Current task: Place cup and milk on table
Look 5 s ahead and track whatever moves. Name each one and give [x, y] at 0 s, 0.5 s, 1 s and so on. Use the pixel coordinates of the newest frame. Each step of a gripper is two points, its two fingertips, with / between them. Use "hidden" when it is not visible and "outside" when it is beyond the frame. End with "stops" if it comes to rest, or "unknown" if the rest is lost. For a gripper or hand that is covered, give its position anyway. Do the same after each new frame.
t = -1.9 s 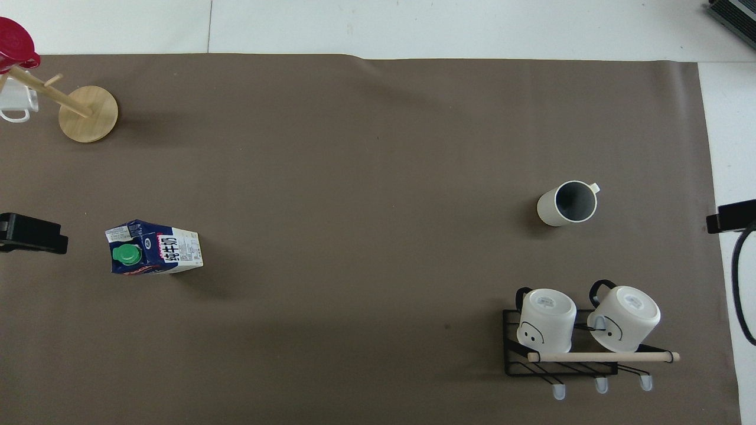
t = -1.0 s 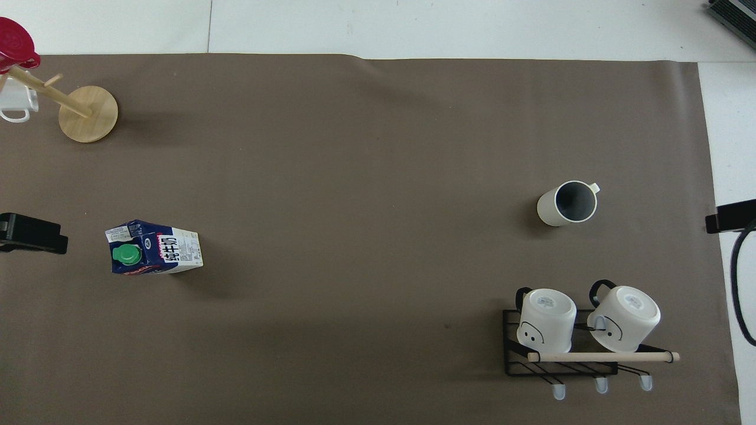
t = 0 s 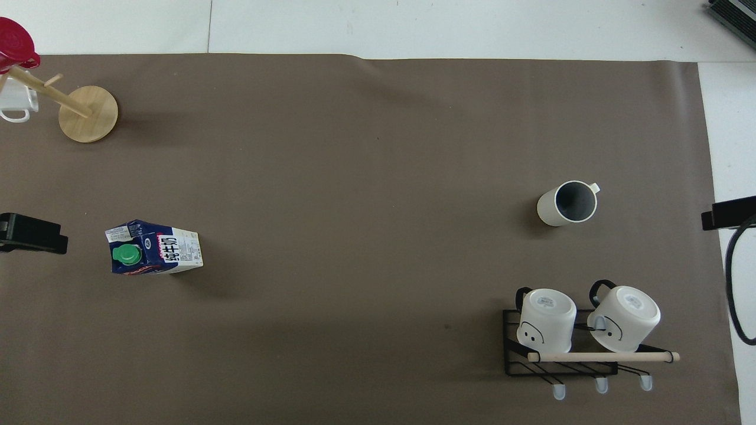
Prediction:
robot's right gripper: outside/[709, 220] outside/[704, 221] outside/[704, 221] outside/[704, 220] [737, 205]/[669, 196] [648, 191]/[590, 180] [593, 191]/[547, 178] [585, 207]/[543, 193] [580, 210]/[539, 194] [561, 207]/[543, 199] [554, 198]/[552, 197]

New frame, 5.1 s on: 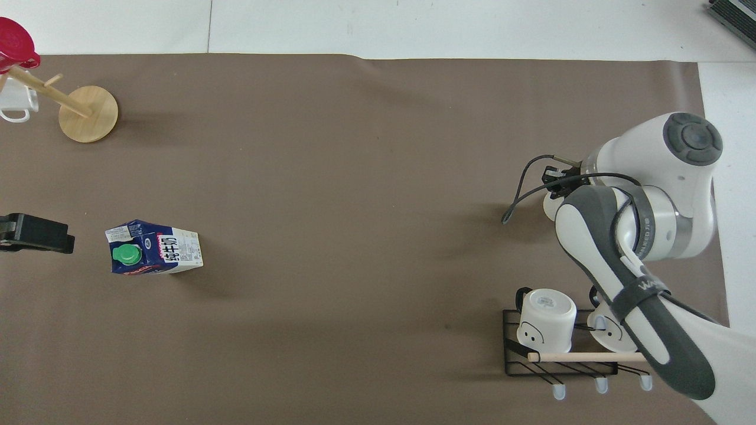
white cup with dark interior: [574, 199] [571, 199] [500, 215] [452, 230] hidden hidden hidden hidden [386, 255] stops
robot's left gripper: [64, 244]/outside [68, 244]/outside [86, 253]/[14, 253] [100, 247]/[33, 248] [119, 240]/[59, 241] [129, 242]/[72, 244] [137, 244]/[82, 247] [143, 242]/[89, 244] [151, 241]/[98, 243] [160, 245]/[109, 248] [162, 245]/[121, 248]
robot's right gripper: [556, 195]/[554, 194] [554, 191]/[552, 190] [481, 210]/[479, 210] [412, 236]/[410, 235] [375, 251]/[373, 250] [371, 256]/[368, 256] [383, 257]/[350, 255] [422, 235]/[372, 229] [493, 221]/[439, 213] [602, 222]/[544, 214] [675, 226]/[618, 219]

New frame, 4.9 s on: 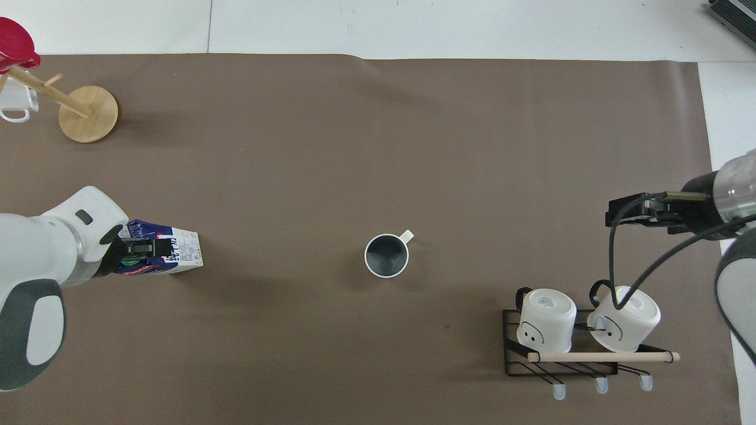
blue and white milk carton: [154, 248] [154, 239] [190, 228] [247, 235] [299, 246] [310, 251] [316, 253] stops
robot's left gripper: [163, 245]/[119, 248] [151, 238]/[125, 240] [192, 224]/[166, 228] [249, 231]/[222, 236] [306, 241]/[280, 247] [314, 243]/[289, 248] [320, 245]/[294, 250] [321, 247]/[294, 251] [322, 249]/[290, 254] [331, 240]/[280, 248] [310, 207]/[254, 219]
robot's right gripper: [668, 225]/[610, 219] [732, 219]/[669, 209] outside/[688, 202] [753, 203]/[682, 201] [754, 203]/[683, 201] outside/[693, 210] outside/[699, 211] outside/[696, 215] stops

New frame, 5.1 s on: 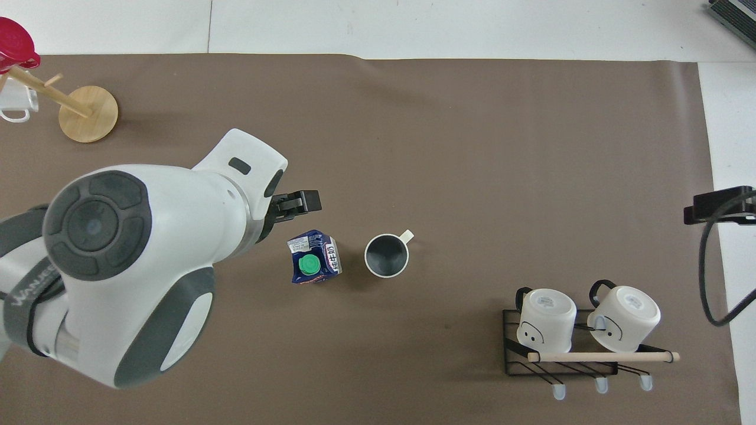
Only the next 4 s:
robot's left gripper: [302, 203]/[247, 216] [240, 181]/[184, 203] [168, 189]/[104, 202] [121, 207]/[50, 213] [90, 215]/[18, 218] [89, 219]/[17, 223] [88, 224]/[16, 228] [82, 227]/[10, 231] [82, 229]/[10, 233]

